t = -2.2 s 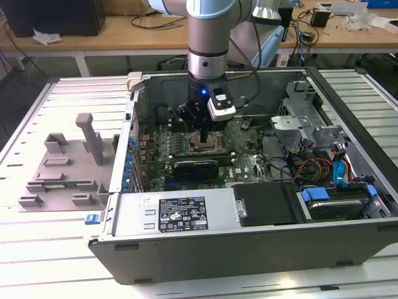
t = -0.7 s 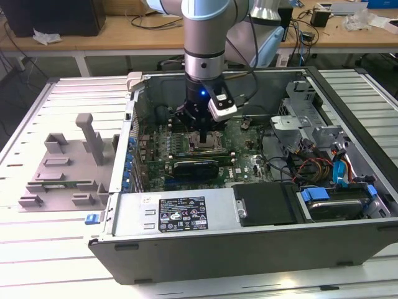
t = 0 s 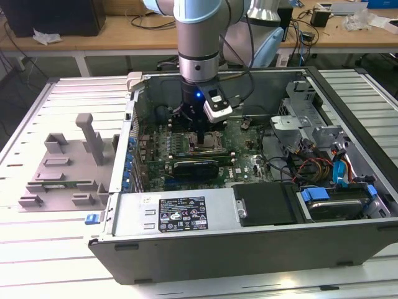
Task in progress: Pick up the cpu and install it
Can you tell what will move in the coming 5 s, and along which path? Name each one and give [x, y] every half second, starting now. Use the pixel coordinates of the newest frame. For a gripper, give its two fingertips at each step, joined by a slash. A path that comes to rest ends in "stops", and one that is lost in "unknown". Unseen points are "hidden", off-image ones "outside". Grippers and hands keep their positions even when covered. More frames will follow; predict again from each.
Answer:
gripper: [201, 142]/[201, 142] [200, 142]/[200, 142] [198, 143]/[198, 143] [196, 144]/[196, 144] [193, 145]/[193, 145] [193, 145]/[192, 145] [193, 145]/[192, 145] [193, 144]/[192, 144] [193, 141]/[192, 141] [193, 137]/[192, 137] [197, 137]/[197, 137]

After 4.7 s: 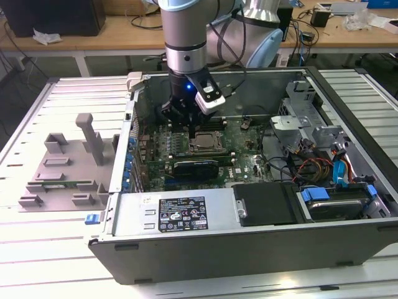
gripper: [193, 137]/[192, 137] [200, 136]/[200, 136] [208, 136]/[208, 136] [208, 133]/[208, 133] [208, 131]/[208, 131] [208, 130]/[208, 130] [208, 130]/[208, 130] [208, 130]/[208, 130] [208, 130]/[208, 130] [206, 130]/[206, 130] [204, 130]/[203, 130]

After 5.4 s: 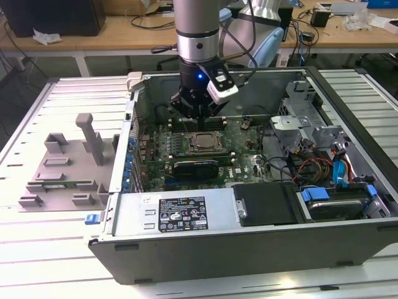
gripper: [202, 130]/[201, 130] [198, 130]/[198, 130] [195, 130]/[195, 130] [192, 130]/[192, 130] [189, 130]/[189, 130] [185, 130]/[185, 130] [182, 131]/[182, 131] [178, 131]/[177, 131] [175, 130]/[175, 130] [174, 124]/[173, 124] [174, 118]/[173, 118]

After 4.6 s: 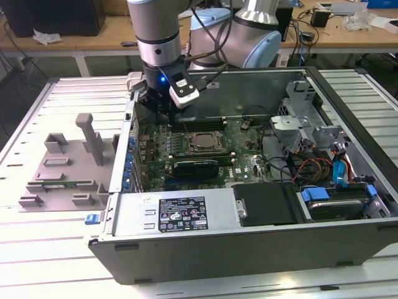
metal CPU socket lever: [185, 126] [185, 126] [185, 126] [185, 126] [186, 125] [188, 125] [193, 125] [200, 126] stops
gripper: [174, 123]/[173, 123] [174, 117]/[173, 117] [174, 117]/[173, 117] [174, 116]/[174, 116] [177, 115]/[177, 115] [183, 115]/[183, 115] [191, 115]/[191, 115] [194, 115]/[194, 115] [195, 116]/[194, 116] [195, 120]/[195, 120] [195, 124]/[195, 124]

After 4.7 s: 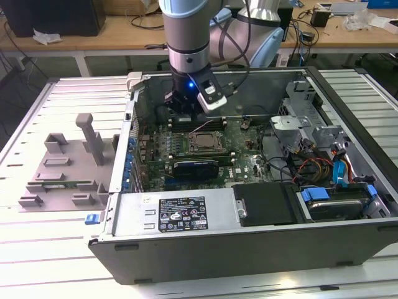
gripper: [195, 122]/[195, 122] [196, 125]/[195, 125] [200, 126]/[200, 126] [203, 126]/[203, 126] [203, 123]/[203, 123] [204, 125]/[204, 125] [206, 126]/[206, 126] stops

